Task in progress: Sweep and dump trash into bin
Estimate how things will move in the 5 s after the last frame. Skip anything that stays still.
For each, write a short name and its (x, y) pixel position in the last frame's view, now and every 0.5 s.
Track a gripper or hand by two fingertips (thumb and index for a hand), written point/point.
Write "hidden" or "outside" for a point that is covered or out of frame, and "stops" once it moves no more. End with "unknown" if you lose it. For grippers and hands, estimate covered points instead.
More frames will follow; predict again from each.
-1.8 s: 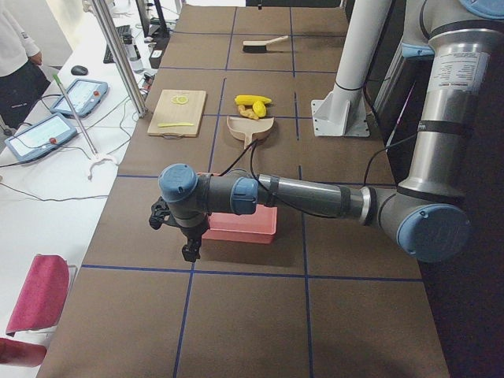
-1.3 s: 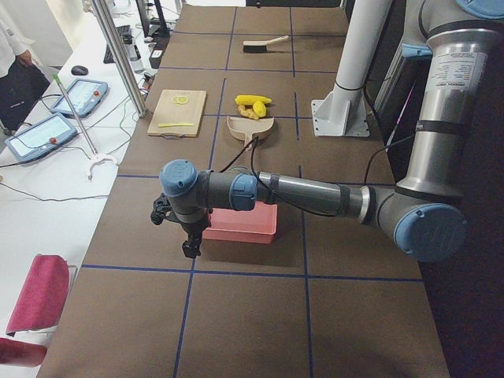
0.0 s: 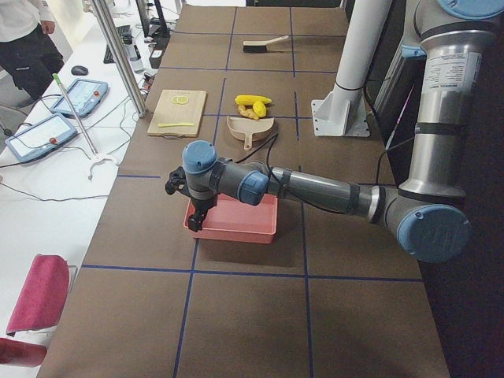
hand brush with black bristles: (261, 45) (261, 45) (261, 45) (261, 45) (260, 46) (259, 48) (258, 51) (257, 54) (255, 61) (253, 67) (252, 73)
hand on the left: (53, 28)/(50, 33) (42, 48)/(42, 53) (31, 69)/(33, 73) (29, 75)/(30, 81) (27, 80)/(28, 86) outside outside outside outside outside (58, 71)/(58, 78)
robot's left gripper: (200, 230)/(213, 208) (210, 180)/(227, 166) (217, 154)/(234, 143) (219, 152)/(235, 142) (219, 152)/(236, 142) (220, 151)/(237, 141) (224, 147)/(242, 139) (230, 142)/(249, 138) (236, 139)/(255, 137) (240, 143)/(258, 142) (243, 146)/(252, 146)
robot's right gripper: (256, 5)/outside (261, 11)/(259, 6) (269, 25)/(268, 19) (275, 36)/(275, 30) (278, 45)/(278, 37) (278, 45)/(279, 40) (278, 44)/(278, 42) (279, 51)/(279, 49) (279, 59)/(278, 57) (275, 66)/(275, 64) (276, 69)/(275, 67)

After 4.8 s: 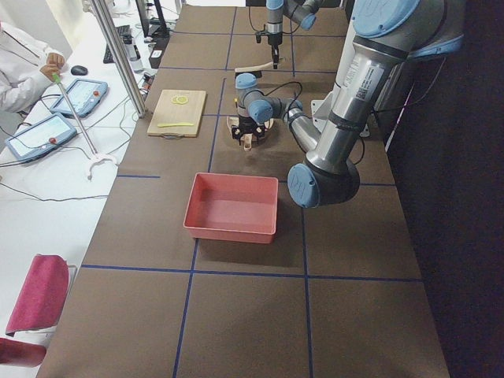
beige dustpan: (250, 129) (247, 130) (245, 130) (246, 127) (246, 124) (247, 121) (248, 119) (248, 116) (240, 110) (232, 105) (212, 127)
hand brush with black bristles: (252, 71) (252, 75) (252, 79) (255, 84) (258, 89) (261, 93) (258, 94) (255, 94) (250, 77) (245, 60) (250, 49)
yellow corn cob: (253, 100) hidden hidden hidden hidden (252, 106) (252, 107) (252, 109) (244, 103) (235, 98) (216, 117)
tan ginger root: hidden hidden hidden hidden hidden (247, 120) (247, 119) (246, 117) (236, 111) (226, 106) (207, 127)
robot's left gripper: (242, 145)/(256, 144) (242, 146)/(249, 146) (240, 146)/(247, 146) (240, 144)/(247, 145) (240, 142)/(247, 142) (243, 136)/(249, 137) (244, 133)/(250, 134) (244, 131)/(250, 132) (242, 129)/(248, 129) (230, 124)/(237, 123) (218, 139)/(225, 138)
robot's right gripper: (276, 68)/(275, 66) (276, 72)/(276, 70) (276, 78)/(275, 76) (281, 84)/(281, 82) (285, 90)/(285, 88) (284, 96)/(284, 94) (284, 98)/(283, 96) (278, 92)/(278, 90) (268, 79)/(269, 77) (267, 55)/(268, 53) (271, 44)/(272, 42)

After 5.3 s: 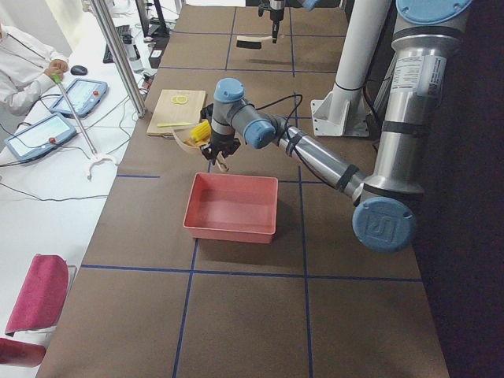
beige dustpan: (198, 142) (200, 177) (201, 212) (202, 218) (202, 213) (200, 192) (201, 171) (226, 152) (250, 133) (257, 130) (260, 128)
yellow corn cob: (202, 130) (209, 164) (216, 197) hidden hidden hidden (226, 193) stops
yellow oval toy food: (205, 133) (215, 170) (225, 206) (230, 212) (234, 208) (241, 205) (247, 203) stops
tan ginger root: (194, 142) (193, 176) (192, 210) (204, 214) (220, 208) (223, 211) stops
robot's left gripper: (214, 163)/(222, 161) (213, 208)/(222, 205) (203, 241)/(214, 240) (190, 250)/(201, 253) (185, 230)/(196, 234) (186, 224)/(196, 228) (186, 178)/(196, 181) (215, 152)/(224, 153) (247, 147)/(255, 147) (256, 143)/(263, 143) (256, 141)/(263, 142)
robot's right gripper: (275, 42)/(275, 39) (276, 41)/(276, 39) (276, 41)/(277, 39) (276, 41)/(276, 39) (275, 42)/(275, 40) (275, 42)/(275, 40) (273, 43)/(274, 42) (271, 46)/(271, 45) (268, 49)/(269, 47) stops

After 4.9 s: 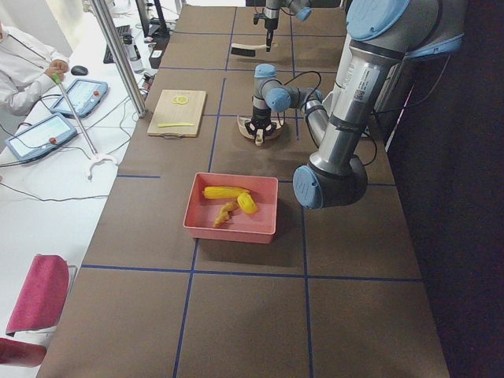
hand brush with black bristles: (247, 50) (249, 49) (250, 48) (252, 47) (255, 45) (259, 43) stops
hand on the right: (63, 68)/(67, 72) (63, 68)/(67, 72) (63, 68)/(67, 72) (63, 68)/(67, 72) (63, 68)/(67, 72) (63, 68)/(67, 72) (54, 57)/(55, 58) (31, 30)/(25, 23) (26, 16)/(20, 9) (30, 8)/(25, 3) (26, 5)/(22, 1)
robot's left gripper: (256, 142)/(263, 142) (254, 140)/(263, 141) (242, 131)/(262, 134) (220, 140)/(242, 142) (210, 152)/(232, 153) (210, 152)/(232, 153) (211, 152)/(233, 153) (211, 153)/(233, 153) (206, 159)/(229, 158) (190, 215)/(211, 200) (195, 256)/(206, 229)
robot's right gripper: (268, 50)/(268, 48) (268, 50)/(268, 48) (268, 50)/(269, 48) (275, 45)/(276, 43) (283, 41)/(283, 39) (281, 38)/(281, 36) (280, 39)/(280, 36) (279, 40)/(279, 36) (274, 32)/(275, 26) (268, 14)/(268, 9) outside

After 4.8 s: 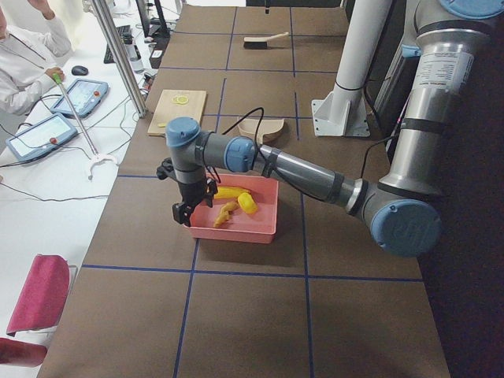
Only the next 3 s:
hand on the right: (31, 4)/(28, 0) (20, 6)/(16, 1) (9, 8)/(5, 2) (10, 8)/(5, 2) (11, 8)/(5, 2) (17, 16)/(13, 11) (45, 50)/(46, 51)
robot's left gripper: (191, 245)/(207, 221) (199, 260)/(206, 232) (205, 259)/(212, 231) (220, 258)/(226, 231) (224, 262)/(230, 235) (226, 264)/(232, 237) (227, 271)/(232, 243)
robot's right gripper: (264, 7)/(263, 1) outside outside outside outside (255, 1)/outside outside

